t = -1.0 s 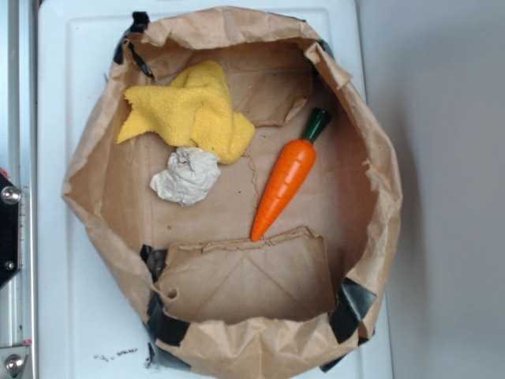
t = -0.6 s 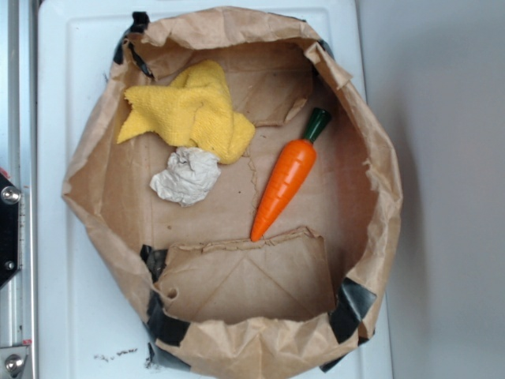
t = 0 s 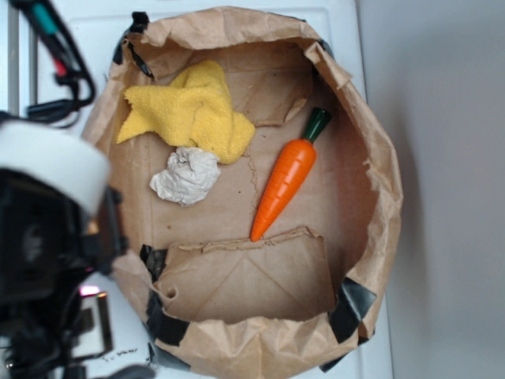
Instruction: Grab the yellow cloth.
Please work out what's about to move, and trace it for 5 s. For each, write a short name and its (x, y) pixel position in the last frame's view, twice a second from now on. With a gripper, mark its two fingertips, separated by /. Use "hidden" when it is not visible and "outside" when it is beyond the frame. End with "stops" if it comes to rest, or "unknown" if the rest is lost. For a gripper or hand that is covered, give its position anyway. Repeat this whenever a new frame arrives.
crumpled white paper ball: (186, 176) (186, 176) (186, 176) hidden hidden hidden (186, 176) (186, 176) (186, 176) (189, 178) (213, 182)
black robot gripper: (75, 209)/(88, 320) (136, 153)/(146, 274) (153, 141)/(162, 262) (193, 129)/(204, 245) (226, 114)/(233, 225) (249, 95)/(242, 198) (272, 75)/(251, 172) (242, 78)/(218, 176) (191, 83)/(164, 182) (178, 75)/(154, 168) (203, 81)/(185, 167)

